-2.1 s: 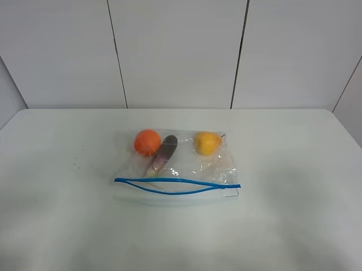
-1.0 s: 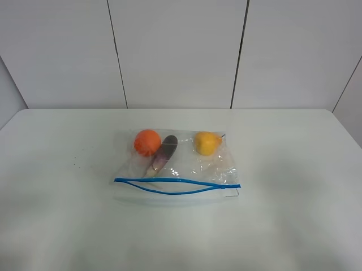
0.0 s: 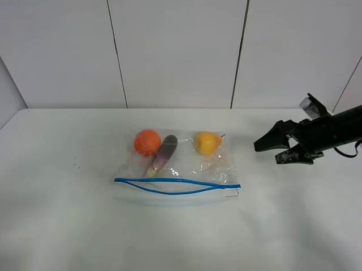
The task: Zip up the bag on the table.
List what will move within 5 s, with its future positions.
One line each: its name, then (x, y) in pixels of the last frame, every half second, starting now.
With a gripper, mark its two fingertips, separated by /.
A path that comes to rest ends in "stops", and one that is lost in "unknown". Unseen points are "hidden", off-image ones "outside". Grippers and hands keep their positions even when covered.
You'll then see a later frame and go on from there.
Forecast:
right gripper: (255, 147)/(276, 160) (242, 156)/(254, 172) (231, 161)/(244, 175) (227, 163)/(240, 178) (223, 165)/(237, 180) (214, 167)/(228, 180) (212, 169)/(223, 180) (215, 172)/(222, 179) (218, 174)/(220, 178) stops

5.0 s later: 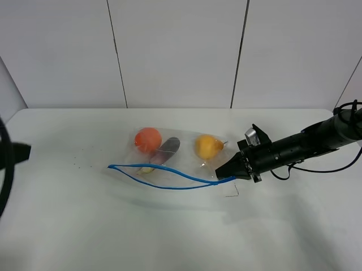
clear zip bag with blue zipper: (175, 158) (177, 147) (179, 136) stops
orange fruit: (148, 141) (152, 135) (156, 130) hidden (158, 127) stops
purple eggplant: (162, 155) (161, 149) (160, 142) hidden hidden hidden hidden hidden hidden hidden hidden
left gripper: (31, 147)/(28, 158) (90, 106)/(91, 123) (158, 123)/(163, 151) (205, 132)/(206, 162) (215, 135)/(215, 156) (215, 142)/(215, 147) (215, 143)/(215, 146) (215, 143)/(215, 146) (215, 143)/(215, 146) (212, 144)/(212, 146) (202, 143)/(202, 146)
right gripper: (217, 174)/(219, 178) (217, 155)/(219, 159) (217, 138)/(219, 142) stops

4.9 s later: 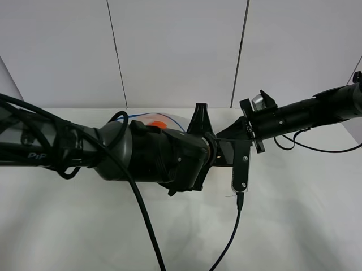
left gripper: (207, 144)/(207, 147) (185, 140)/(185, 142) (160, 130)/(160, 133) (144, 126)/(144, 129) (130, 123)/(130, 125) (121, 123)/(121, 126) (117, 126)/(117, 129) (114, 127)/(121, 132) (110, 127)/(126, 136) (60, 105)/(65, 114) (31, 92)/(29, 100)
right gripper: (217, 138)/(218, 142) (218, 141)/(220, 145) (219, 142)/(221, 146) (219, 142)/(221, 146) (219, 142)/(221, 146) (219, 142)/(221, 146) (222, 145)/(224, 150) stops

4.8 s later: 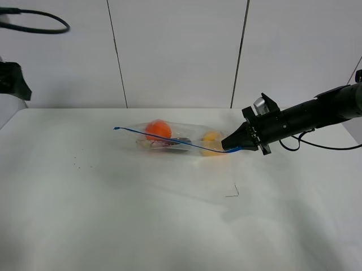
clear zip bag with blue zipper: (180, 139) (180, 139) (180, 139) (180, 139) (180, 139) (180, 139) (180, 141) (180, 148) (180, 160) (180, 167) (179, 167)
orange fruit: (158, 133) (158, 133) (158, 133) (158, 133) (158, 133) (158, 133) (158, 133) (157, 136) (156, 139) (157, 143) (158, 144)
purple eggplant: (166, 144) (166, 144) (166, 144) (166, 144) (166, 144) (166, 144) (166, 145) (167, 148) (166, 153) (169, 157) (169, 158)
yellow pear: (213, 143) (213, 143) (213, 143) (213, 143) (213, 143) (213, 143) (214, 144) (214, 146) (214, 150) (215, 154) (215, 154)
right gripper: (222, 145)/(223, 149) (222, 145)/(223, 149) (222, 145)/(223, 149) (222, 145)/(223, 149) (222, 145)/(223, 149) (222, 145)/(223, 149) (219, 142)/(226, 150) (218, 135)/(236, 151) (228, 135)/(251, 145) (267, 123)/(301, 122) (311, 100)/(346, 97)

